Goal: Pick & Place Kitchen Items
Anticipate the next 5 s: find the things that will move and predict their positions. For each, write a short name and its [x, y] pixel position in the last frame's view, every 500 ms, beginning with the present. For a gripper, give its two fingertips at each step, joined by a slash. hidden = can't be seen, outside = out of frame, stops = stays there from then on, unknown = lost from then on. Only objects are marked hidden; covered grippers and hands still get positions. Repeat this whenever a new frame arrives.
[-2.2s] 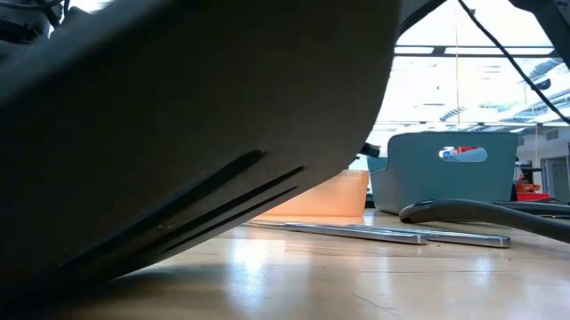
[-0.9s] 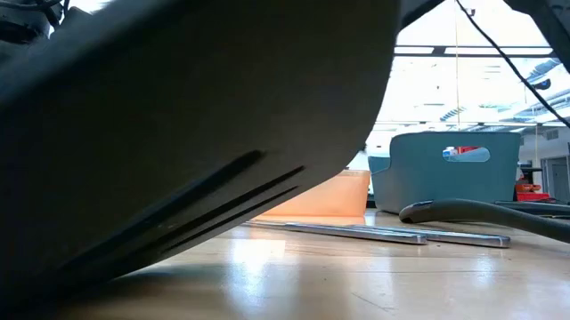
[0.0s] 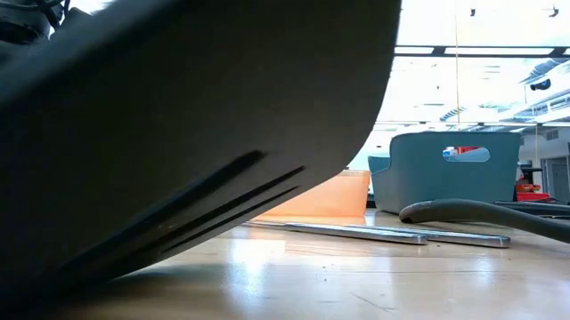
black ladle: [545, 210] [545, 210] [545, 210] [545, 210] [545, 210] [545, 210] [545, 210] [544, 210] [543, 211] [535, 195] [494, 131]
robot's right gripper: outside outside [436, 20]/[436, 20] [401, 19]/[401, 19] [469, 82]/[469, 85] [504, 126]/[515, 131] [540, 213]/[558, 211] [536, 218]/[551, 216] [533, 226]/[544, 224] [536, 231]/[540, 230] [449, 143]/[453, 145]

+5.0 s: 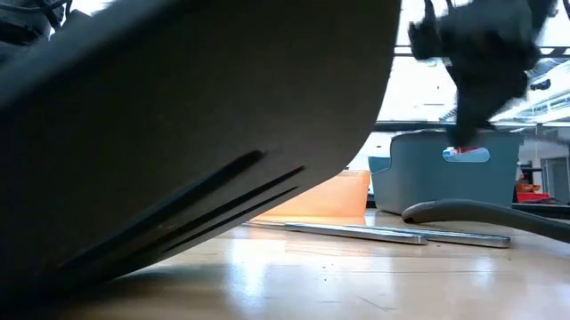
black ladle: [494, 131] [511, 60] [506, 68] [502, 95] [463, 83] [435, 85] [425, 110] [416, 135] [410, 157] [410, 167] [411, 163]
robot's right gripper: [449, 143]/[453, 145] outside outside outside/[448, 7] outside [386, 62]/[390, 64] [376, 118]/[381, 119] [386, 144]/[390, 145] [393, 157]/[398, 157] [391, 173]/[398, 173] [380, 134]/[388, 137]

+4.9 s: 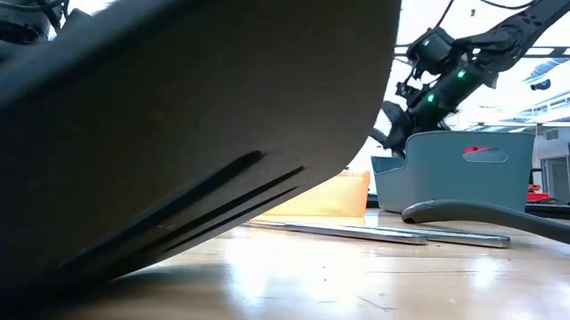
robot's left gripper: [158, 97]/[157, 96] [158, 96]/[157, 96] [158, 96]/[158, 96] [158, 96]/[158, 96] [158, 97]/[157, 97] [157, 99]/[157, 99] [157, 100]/[157, 100] [157, 101]/[157, 101] [158, 79]/[158, 79] [190, 29]/[190, 29] [167, 26]/[149, 11]
robot's right gripper: [382, 147]/[390, 149] [392, 124]/[397, 126] [392, 165]/[398, 165] [386, 170]/[399, 171] [376, 122]/[391, 125] [398, 48]/[398, 49] [420, 47]/[420, 47] [428, 56]/[428, 56] [432, 63]/[431, 64] [432, 62]/[431, 63] [431, 69]/[431, 69]

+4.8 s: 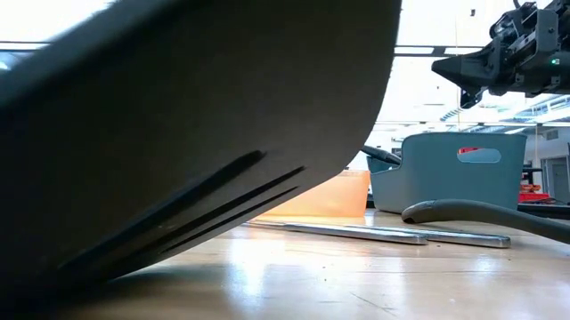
black slotted spatula: [183, 138] [183, 138] [183, 138] [183, 138] [177, 134] [169, 130] [198, 54] hidden [98, 22] [120, 13] [218, 12]
robot's left gripper: [192, 24]/[187, 19] [104, 69]/[54, 52] outside outside outside outside outside outside outside [148, 14]/[143, 9] [193, 31]/[194, 35]

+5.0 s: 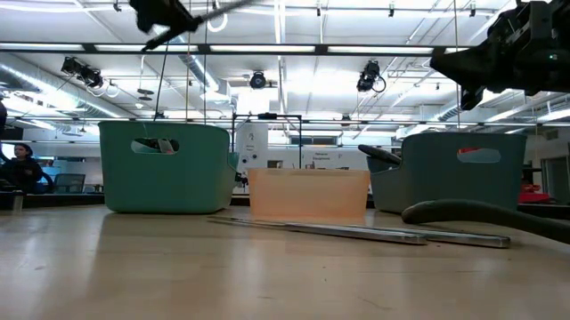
black slotted spatula: [218, 12] [233, 78] [203, 98] [172, 118] [154, 134] [146, 146] [150, 151] [150, 151] [150, 151] [151, 152] [160, 154]
green plastic basket: [167, 168] [167, 168] [167, 168] [167, 168] [160, 166] [149, 163] [149, 164] [149, 164] [149, 164] [151, 164] [161, 165]
robot's left gripper: [193, 31]/[194, 35] [177, 57]/[174, 63] [154, 57]/[150, 63] [135, 90]/[128, 95] [146, 110]/[138, 115] [146, 123]/[134, 129] [161, 95]/[151, 104] [179, 61]/[177, 62] [166, 81]/[154, 74] [164, 148]/[139, 148] [176, 161]/[172, 161]

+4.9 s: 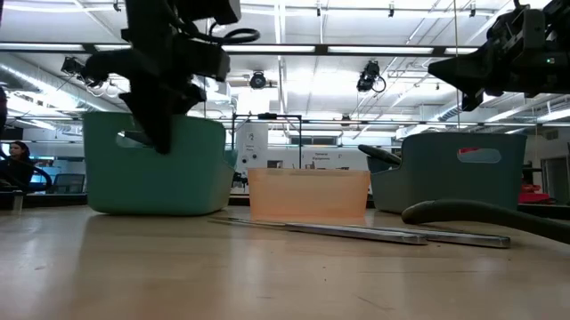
black slotted spatula: [158, 154] [169, 156] stops
green plastic basket: [158, 164] [173, 169] stops
silver table knife: [326, 230] [326, 230] [326, 230] [326, 230] [326, 230] [326, 230] [326, 230] [326, 230] [326, 230] [304, 232] [256, 236]
robot's left gripper: [174, 160]/[165, 161] [178, 163]/[175, 164] [183, 112]/[170, 108] [143, 14]/[141, 6] [150, 58]/[150, 58] [148, 50]/[148, 50] [148, 55]/[148, 54] [148, 57]/[148, 56] stops
robot's right gripper: [427, 69]/[427, 70] [427, 70]/[427, 71] [427, 70]/[427, 70] [427, 67]/[427, 68] [420, 56]/[420, 56] [397, 83]/[397, 85] [402, 133]/[395, 144] [419, 200]/[410, 204] [431, 221]/[423, 223] [445, 271]/[436, 264] [434, 267]/[431, 263]

